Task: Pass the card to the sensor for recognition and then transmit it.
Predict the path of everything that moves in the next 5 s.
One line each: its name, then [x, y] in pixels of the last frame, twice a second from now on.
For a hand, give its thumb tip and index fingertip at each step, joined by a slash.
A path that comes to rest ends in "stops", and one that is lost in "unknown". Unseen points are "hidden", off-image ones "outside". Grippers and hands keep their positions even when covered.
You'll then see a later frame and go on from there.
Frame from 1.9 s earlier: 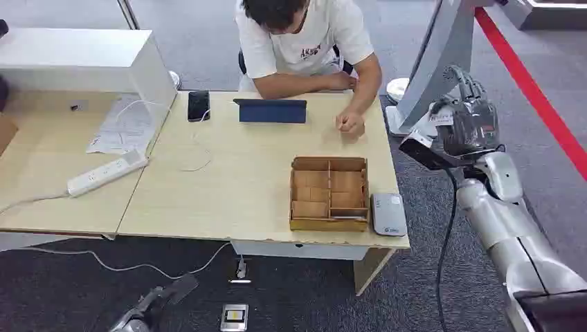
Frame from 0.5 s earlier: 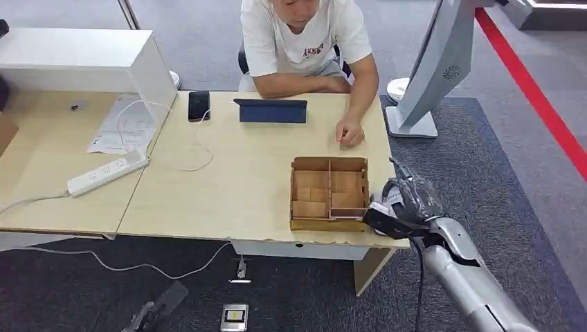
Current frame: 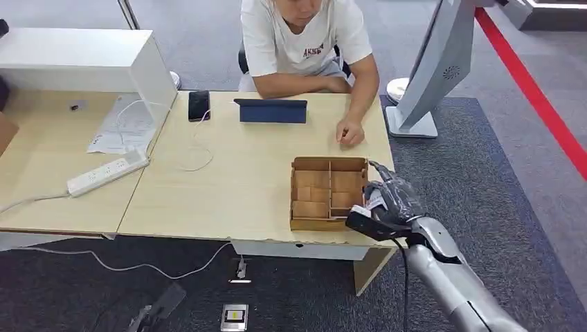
wooden desk organizer: [329, 194] [344, 193] [337, 194] [329, 195] stops
white ID card: [375, 200] [403, 191] [419, 190] [416, 200] [418, 210] [417, 212] [413, 214] [410, 214] [412, 216] [404, 216] [402, 219]
gold patterned card: [348, 217] [363, 216] [355, 216] [348, 219] stops
right robot hand: [366, 196]/[371, 188] [394, 189]/[400, 182] [411, 186]/[417, 179] [408, 196]/[414, 189] [410, 208]/[416, 199] [408, 210]/[415, 202] [404, 212]/[411, 204] [402, 214]/[409, 204] [404, 215]/[411, 205] [397, 215]/[403, 206] [395, 218]/[401, 209]
human hand on the right: [338, 138]/[342, 143] [350, 140]/[373, 151] [342, 153]/[359, 162] [336, 145]/[344, 151] [334, 140]/[338, 144] [334, 141]/[339, 145] [335, 141]/[339, 145] [335, 141]/[339, 145] [335, 141]/[339, 145] [335, 141]/[339, 145] [344, 137]/[348, 146]

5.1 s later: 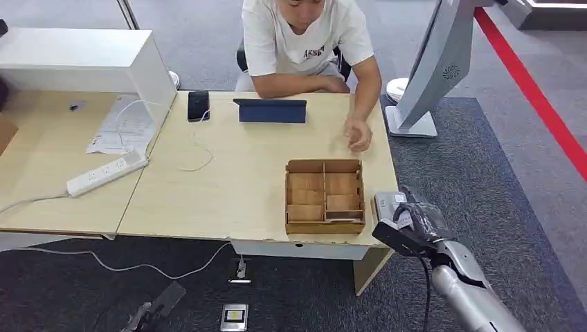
white ID card: [402, 219] [404, 214] [419, 178] [438, 112] [422, 98] [380, 123] [357, 135] stops
right robot hand: [394, 218]/[401, 209] [395, 213]/[402, 205] [408, 175]/[416, 167] [426, 109]/[437, 100] [413, 95]/[422, 86] [417, 98]/[417, 71] [404, 116]/[428, 67] [385, 155]/[405, 101] [373, 199]/[387, 142] [368, 224]/[379, 163] [365, 228]/[378, 170]
left robot hand: [156, 309]/[148, 304] [156, 309]/[148, 304] [157, 309]/[148, 303] [161, 304]/[152, 298] [165, 298]/[156, 293] [167, 295]/[158, 290] [166, 298]/[157, 293] [161, 305]/[153, 299] [155, 309]/[147, 303] stops
human hand on the right: [347, 136]/[350, 147] [378, 128]/[381, 140] [390, 122]/[387, 129] [414, 96]/[420, 96] [405, 92]/[412, 90] [378, 113]/[384, 115] [362, 124]/[367, 128] [363, 143]/[368, 147] stops

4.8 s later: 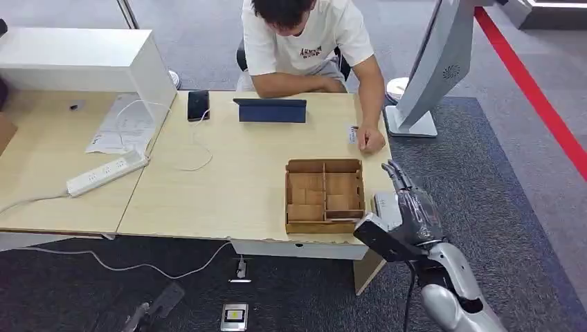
right robot hand: [371, 227]/[382, 165] [358, 231]/[371, 178] [349, 230]/[360, 179] [342, 234]/[351, 182] [336, 238]/[342, 185] [334, 240]/[339, 186] [334, 240]/[336, 188] [336, 241]/[337, 190] [339, 240]/[340, 191] stops

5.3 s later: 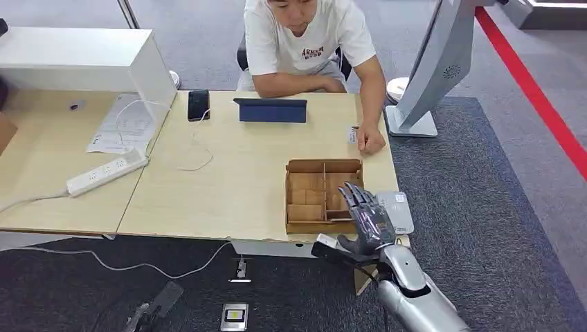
gold patterned card: [344, 220] [344, 220] [343, 219] [343, 213] [352, 187] [363, 139] [361, 111] [354, 105] [345, 120] [338, 132] [338, 132]
right robot hand: [338, 237]/[339, 188] [340, 238]/[341, 190] [343, 225]/[341, 204] [346, 216]/[343, 206] [358, 189]/[351, 180] [372, 140]/[363, 132] [369, 108]/[360, 103] [368, 104]/[357, 85] [378, 108]/[372, 56] [439, 110]/[446, 56] [568, 120]/[577, 101]
left robot hand: [153, 309]/[145, 304] [153, 309]/[145, 304] [153, 309]/[145, 304] [154, 308]/[146, 302] [157, 304]/[148, 299] [161, 298]/[152, 294] [167, 292]/[158, 288] [170, 289]/[161, 284] [171, 289]/[161, 284] [166, 296]/[156, 292] [156, 313]/[148, 307]
human hand on the right: [361, 147]/[367, 150] [361, 147]/[367, 150] [361, 147]/[367, 150] [361, 146]/[366, 150] [359, 133]/[364, 142] [357, 114]/[357, 127] [356, 107]/[353, 114] [349, 103]/[355, 107] [343, 116]/[349, 121] [339, 131]/[345, 138] [328, 156]/[334, 163]

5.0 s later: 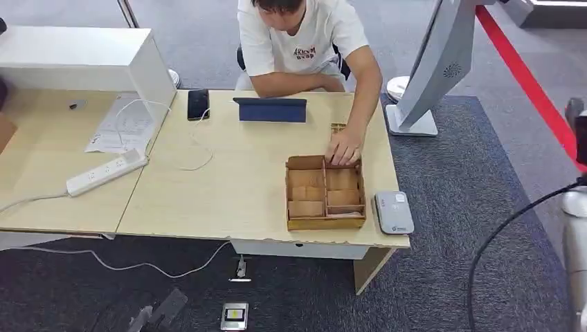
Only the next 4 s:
gold patterned card: [338, 132] [338, 132] [338, 124] [338, 116] [333, 141] [329, 166] [338, 203] [342, 216] [343, 217]
left robot hand: [156, 313]/[148, 307] [152, 319]/[144, 314] [150, 320]/[141, 315] stops
human hand on the right: [328, 156]/[334, 163] [335, 134]/[338, 138] [354, 135]/[360, 141] [374, 136]/[383, 144] [348, 141]/[355, 148] [322, 146]/[328, 152] [309, 150]/[315, 154] stops
human hand on the left: [338, 83]/[345, 91] [343, 78]/[349, 88] [344, 87]/[345, 99] [346, 95]/[340, 110] [335, 126]/[335, 137] [324, 157]/[330, 164] [335, 195]/[341, 205] [338, 207]/[346, 217] [344, 205]/[350, 223]

